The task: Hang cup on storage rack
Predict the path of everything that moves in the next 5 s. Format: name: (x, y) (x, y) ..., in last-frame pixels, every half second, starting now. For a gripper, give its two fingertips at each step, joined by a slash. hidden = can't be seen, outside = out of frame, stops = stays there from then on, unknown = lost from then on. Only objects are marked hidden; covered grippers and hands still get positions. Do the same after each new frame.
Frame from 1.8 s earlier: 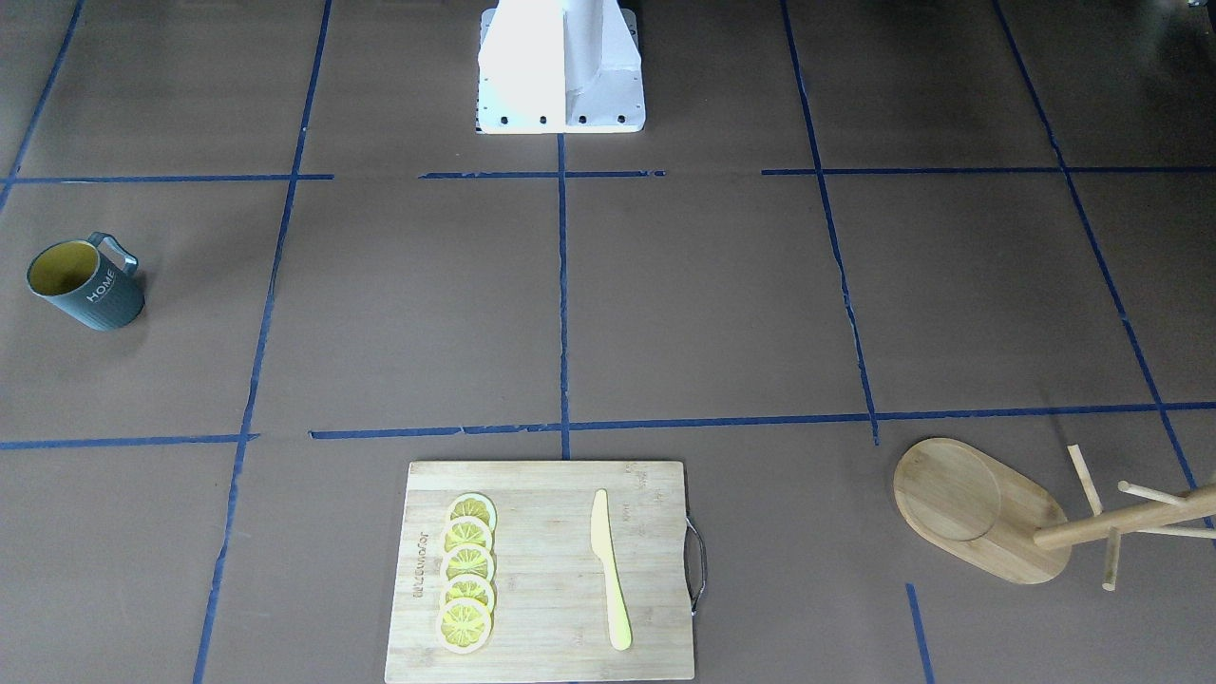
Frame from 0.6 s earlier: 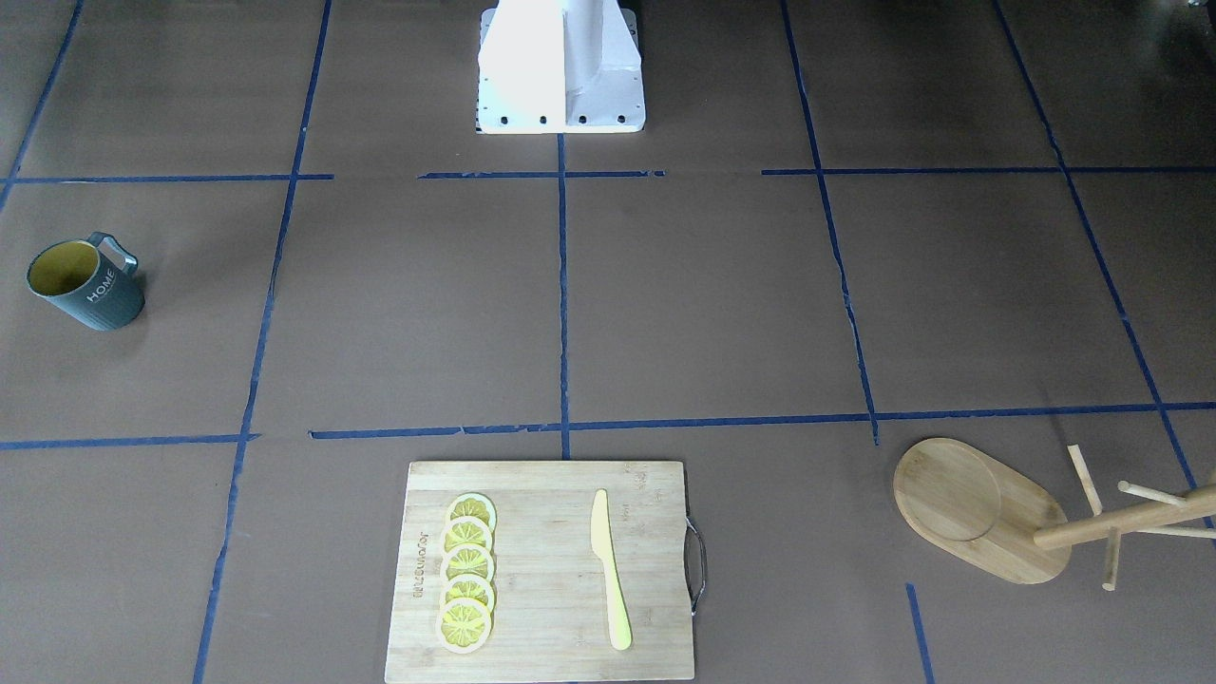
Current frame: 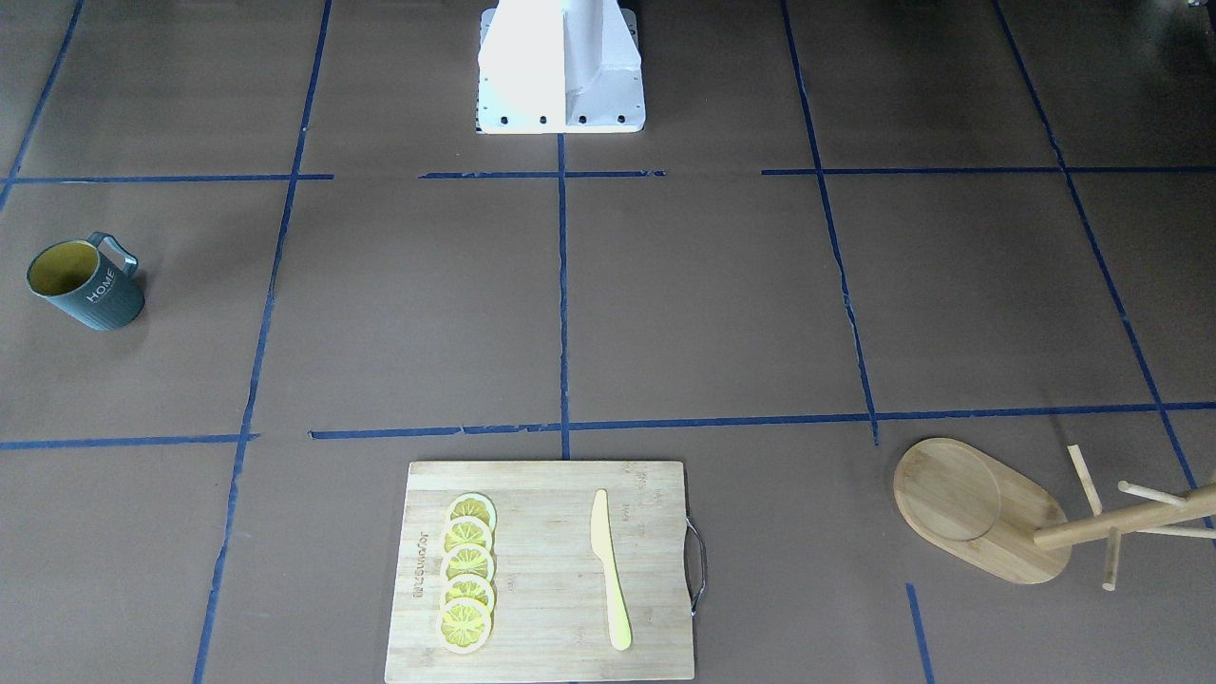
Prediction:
blue mug with yellow interior: (87, 283) (87, 283) (88, 284) (92, 286) (100, 289) (181, 300) (339, 300) (459, 292) (526, 296) (550, 300) (554, 300)
robot's right gripper: outside outside (45, 260)/outside (58, 270)/outside (54, 286)/(48, 286) (137, 295)/(134, 294) (297, 293)/(294, 292) (434, 277)/(431, 277) (500, 275)/(497, 275) (521, 283)/(518, 283) (529, 281)/(519, 278)

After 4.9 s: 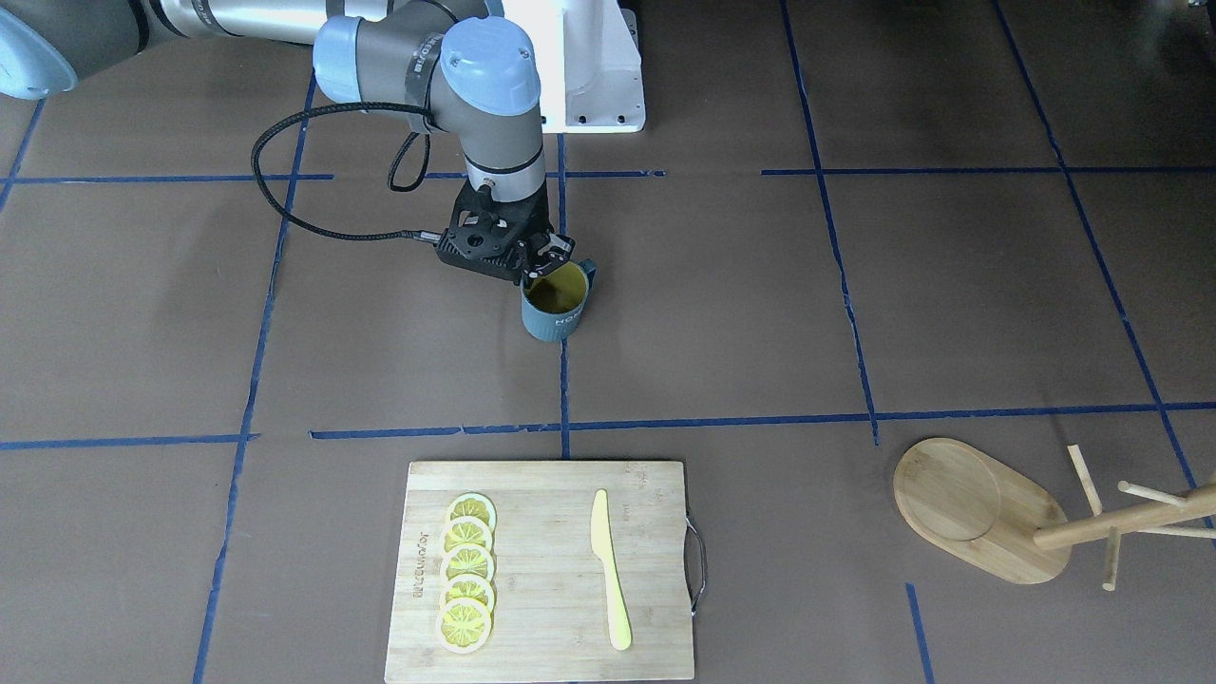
robot's left gripper: outside outside outside/(1186, 173) (1137, 230)/(1071, 188) (995, 263)/(929, 216) (875, 272)/(810, 227) (737, 272)/(679, 227) (668, 266)/(616, 223) (636, 266)/(587, 224) (616, 277)/(570, 236) (606, 280)/(566, 243)
robot's right gripper: (527, 280)/(521, 278) (542, 279)/(509, 271) (480, 268)/(411, 250) (361, 265)/(291, 247) (321, 257)/(252, 239) (312, 257)/(243, 238) (289, 264)/(219, 245) (213, 274)/(140, 257) (139, 279)/(60, 262) (103, 278)/(20, 262) (101, 275)/(17, 260)

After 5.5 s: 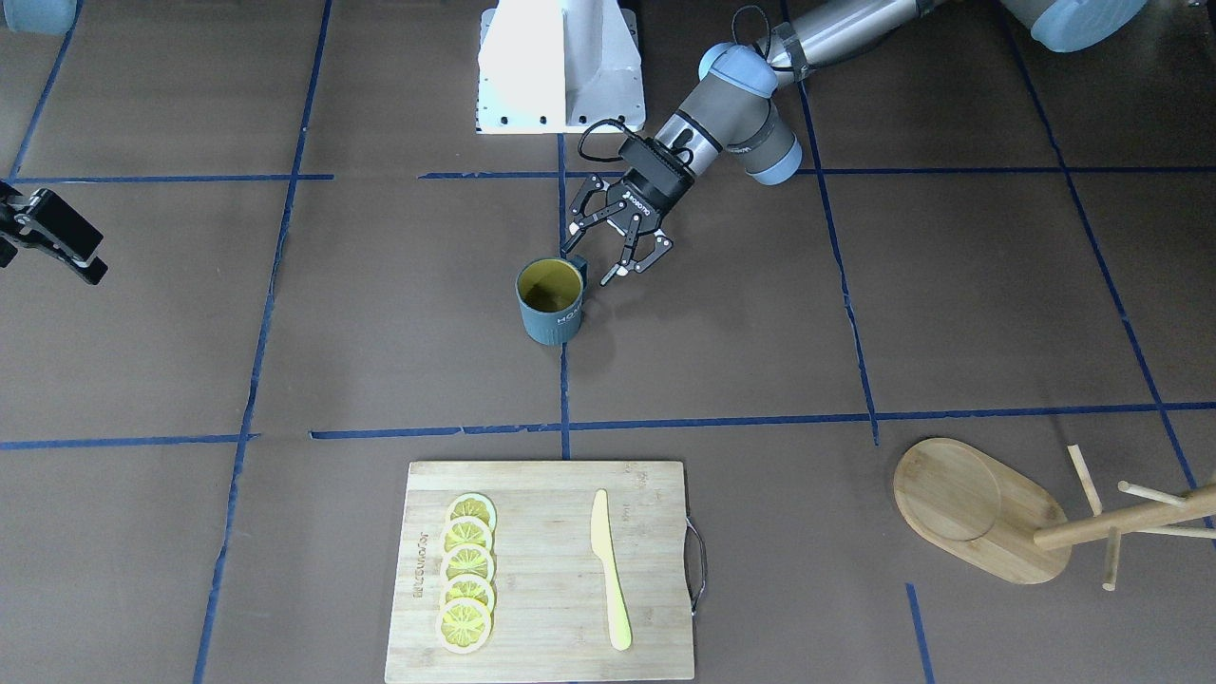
blue mug with yellow interior: (551, 300) (551, 300) (551, 300) (554, 302) (560, 314) (580, 338) (657, 398) (755, 428) (839, 447) (922, 464) (1005, 482)
robot's left gripper: (598, 281)/(564, 249) (588, 287)/(556, 260) (585, 288)/(563, 268) (580, 284)/(569, 275) (581, 291)/(570, 282) (599, 315)/(586, 304) (666, 363)/(652, 352) (756, 384)/(745, 376) (837, 403)/(833, 398) (921, 428)/(926, 427) (976, 428)/(990, 429)
robot's right gripper: (98, 276)/(14, 260) (95, 277)/(11, 261) (95, 277)/(11, 261) (96, 277)/(12, 261) (90, 274)/(6, 257) (47, 264)/outside (12, 259)/outside outside outside outside outside

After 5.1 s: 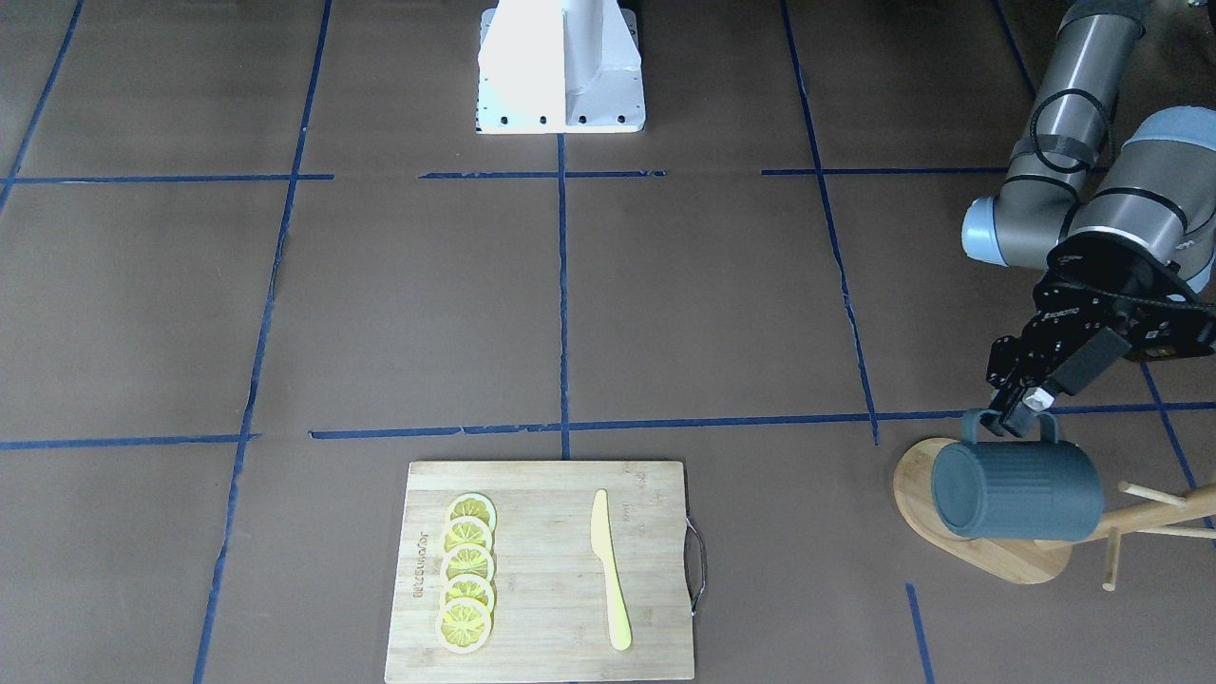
blue mug with yellow interior: (1016, 484) (1060, 491) (1094, 496) (1107, 498) (1119, 499) (1126, 499) (1113, 496) stops
robot's left gripper: (988, 430)/(1002, 431) (1057, 447)/(1076, 448) (1068, 439)/(1091, 442) (1084, 434)/(1106, 437) (1105, 446)/(1127, 450) (1104, 448)/(1130, 452) (1087, 444)/(1143, 452) (1075, 427)/(1176, 439) (1075, 380)/(1167, 381) (1125, 375)/(1183, 361) outside

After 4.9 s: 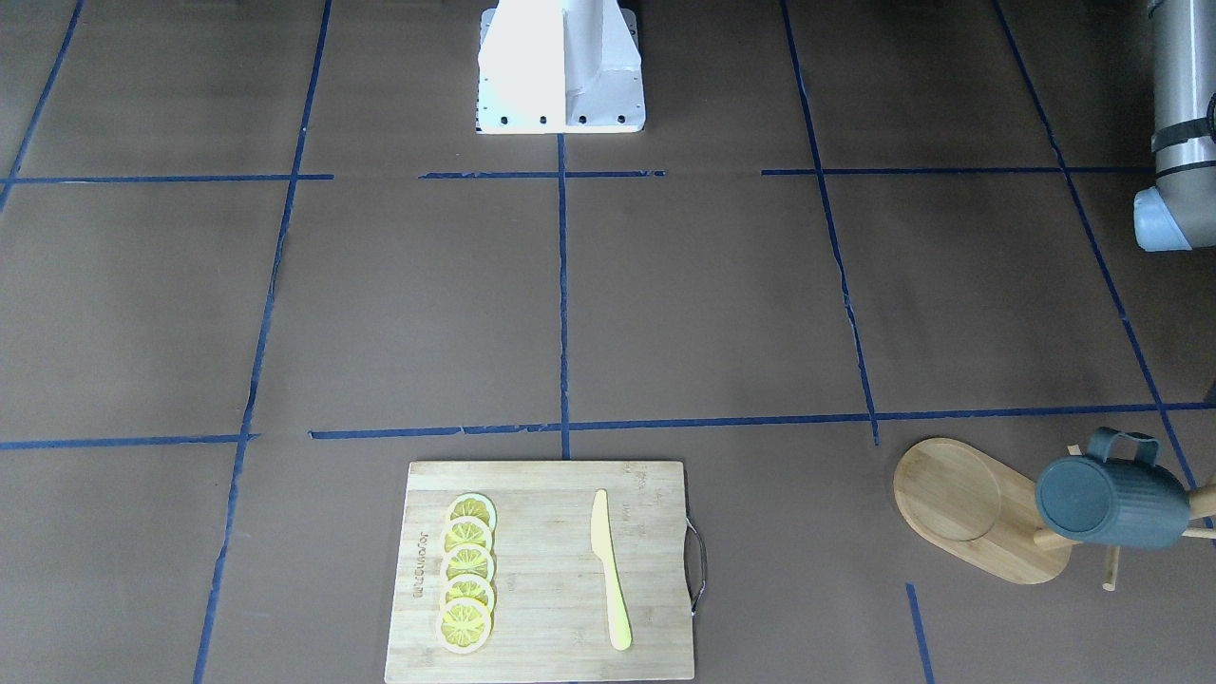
robot's left gripper: (1208, 407)/outside outside outside outside outside outside/(1206, 269) outside outside outside outside outside

